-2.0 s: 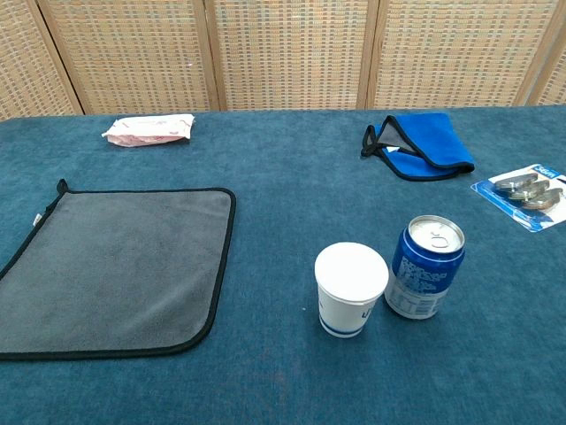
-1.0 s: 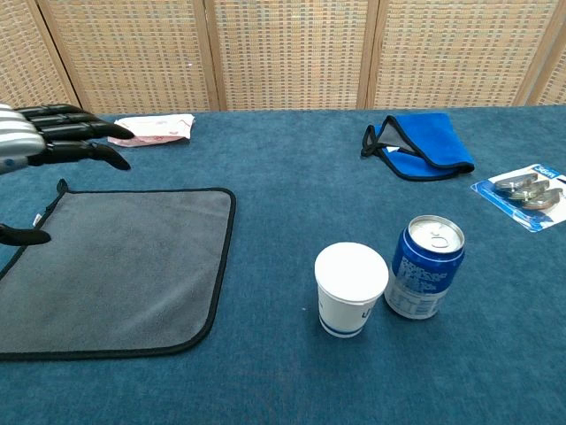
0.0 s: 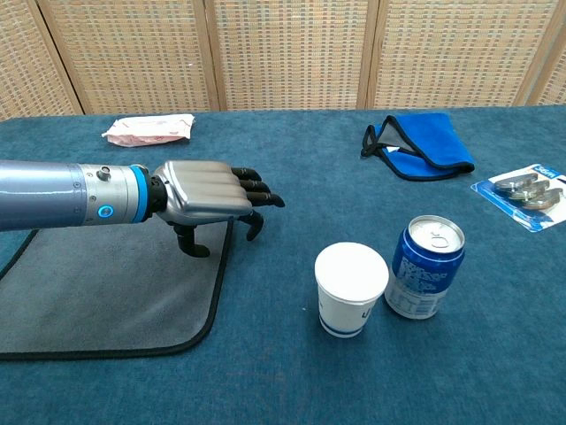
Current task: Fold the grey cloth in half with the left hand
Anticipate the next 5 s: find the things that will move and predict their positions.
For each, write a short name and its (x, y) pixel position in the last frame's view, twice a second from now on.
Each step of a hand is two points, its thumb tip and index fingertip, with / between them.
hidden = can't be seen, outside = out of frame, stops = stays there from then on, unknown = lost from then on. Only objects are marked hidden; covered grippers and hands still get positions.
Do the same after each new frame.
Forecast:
grey and green cloth: (113, 272) (113, 272) (111, 272) (110, 272) (106, 271) (93, 269) (76, 269) (67, 269) (61, 268) stops
five-fingered robot hand: (209, 253)/(249, 239) (201, 254)/(238, 242) (199, 251)/(221, 241) (202, 243)/(212, 240) (186, 233)/(195, 229) (129, 230)/(138, 224) (76, 235)/(86, 228) (54, 240)/(65, 233) (38, 237)/(49, 230) (33, 239)/(44, 233) (10, 245)/(85, 188)

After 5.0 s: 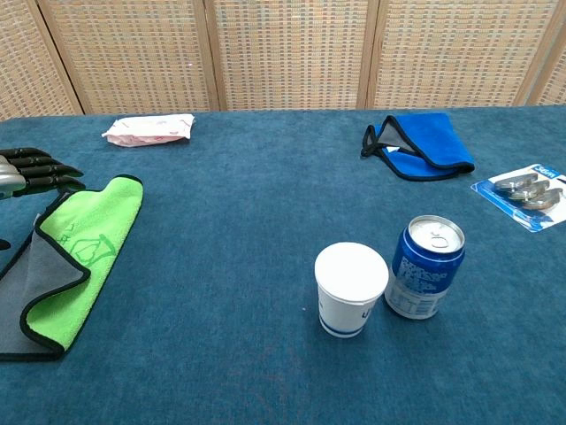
five-fingered robot hand: (10, 245)/(85, 188) (48, 260)/(101, 228) (55, 275)/(103, 250) (50, 283)/(92, 261) (57, 289)/(90, 271) (62, 287)/(79, 276) (59, 282)/(66, 279) (39, 286)/(44, 283) (11, 289)/(13, 285) (0, 294)/(8, 272) (3, 258)/(28, 208)

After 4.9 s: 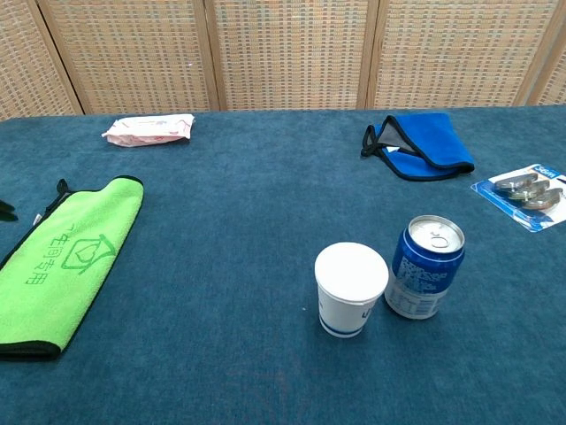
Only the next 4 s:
five-fingered robot hand: (0, 268)/(17, 219) (14, 216)/(72, 163) (48, 189)/(74, 172) (67, 189)/(80, 182) (70, 198)/(78, 189) (68, 198)/(73, 189) (67, 192)/(80, 169) (45, 167)/(65, 117) (12, 135)/(30, 67)

